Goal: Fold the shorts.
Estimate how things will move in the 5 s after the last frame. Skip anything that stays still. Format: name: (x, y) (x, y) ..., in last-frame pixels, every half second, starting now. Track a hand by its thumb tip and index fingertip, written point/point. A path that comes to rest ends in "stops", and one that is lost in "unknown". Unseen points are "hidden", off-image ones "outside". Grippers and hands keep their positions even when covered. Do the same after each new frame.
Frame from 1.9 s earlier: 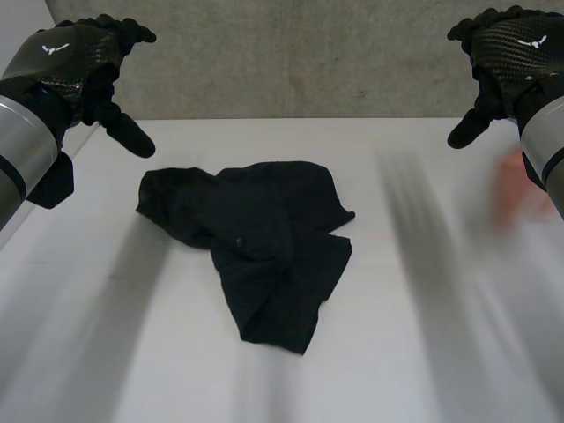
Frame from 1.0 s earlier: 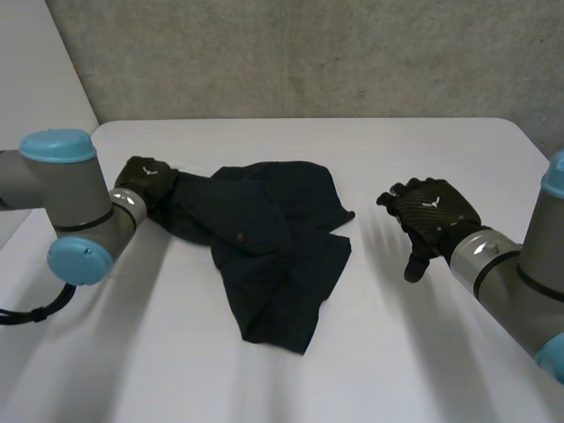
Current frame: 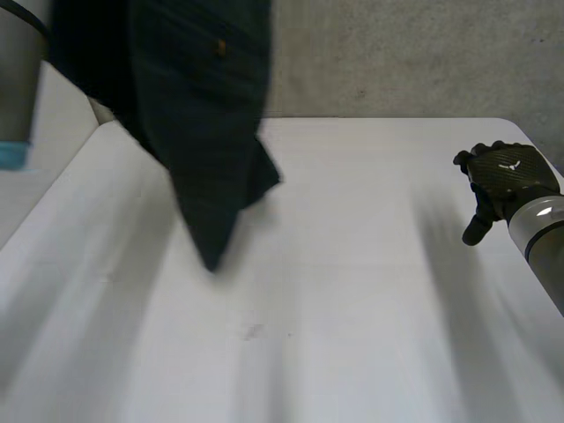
dark shorts: (172, 88) (168, 174) (267, 251) (288, 261) (293, 249) (300, 233) (303, 232) (297, 228) stops
left robot hand: outside (217, 38)/(229, 19) (220, 164)/(248, 115) (190, 282)/(218, 231) (177, 329)/(198, 281) (195, 286)/(212, 236) (189, 278)/(211, 221) (180, 286)/(203, 228) (179, 290)/(203, 226) (208, 294)/(229, 247) (217, 278)/(234, 240)
right robot hand: (469, 241)/(456, 161) (464, 249)/(447, 170) (447, 276)/(413, 199) (432, 287)/(399, 229) (410, 258)/(386, 220) (396, 199)/(382, 152) (397, 283)/(377, 229) (384, 273)/(367, 226) (388, 240)/(370, 201) (397, 244)/(371, 208) (400, 251)/(380, 210)

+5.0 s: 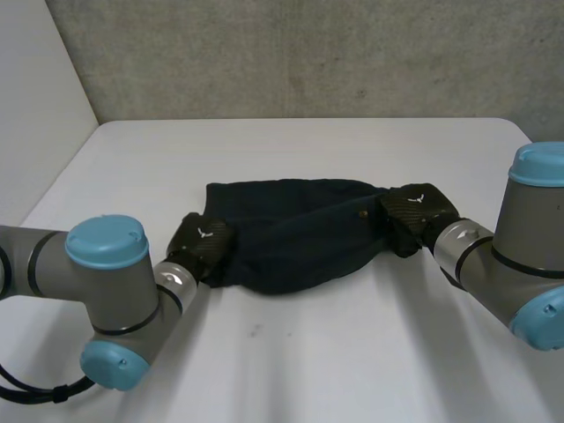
dark shorts: (298, 231) (287, 183) (293, 196) (311, 267) (310, 275) (309, 275) (308, 278) (306, 282) (304, 286) (316, 266) (326, 247)
left robot hand: (217, 278)/(234, 240) outside outside (203, 148)/(215, 96) (189, 266)/(204, 186) (188, 388)/(209, 303) (175, 406)/(201, 324) (147, 394)/(180, 318) (120, 383)/(158, 311) (178, 275)/(202, 233) (234, 183)/(247, 156)
right robot hand: (400, 251)/(380, 210) outside outside (397, 145)/(381, 91) (423, 264)/(390, 191) (435, 337)/(399, 283) (439, 345)/(406, 302) (448, 361)/(411, 317) (456, 377)/(415, 332) (437, 290)/(410, 256) (426, 209)/(411, 167)

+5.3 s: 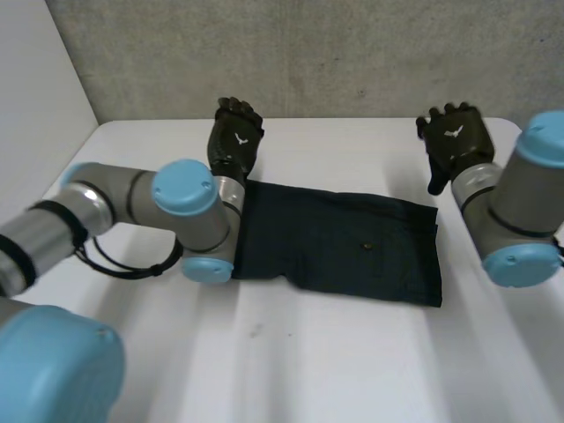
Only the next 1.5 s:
dark shorts: (328, 241) (325, 238) (332, 242) (307, 252)
left robot hand: (247, 163)/(261, 129) (219, 227)/(237, 164) (211, 267)/(233, 183) (189, 228)/(204, 139)
right robot hand: (434, 190)/(420, 123) (437, 249)/(422, 196) (436, 252)/(419, 215) (335, 250)/(294, 203)

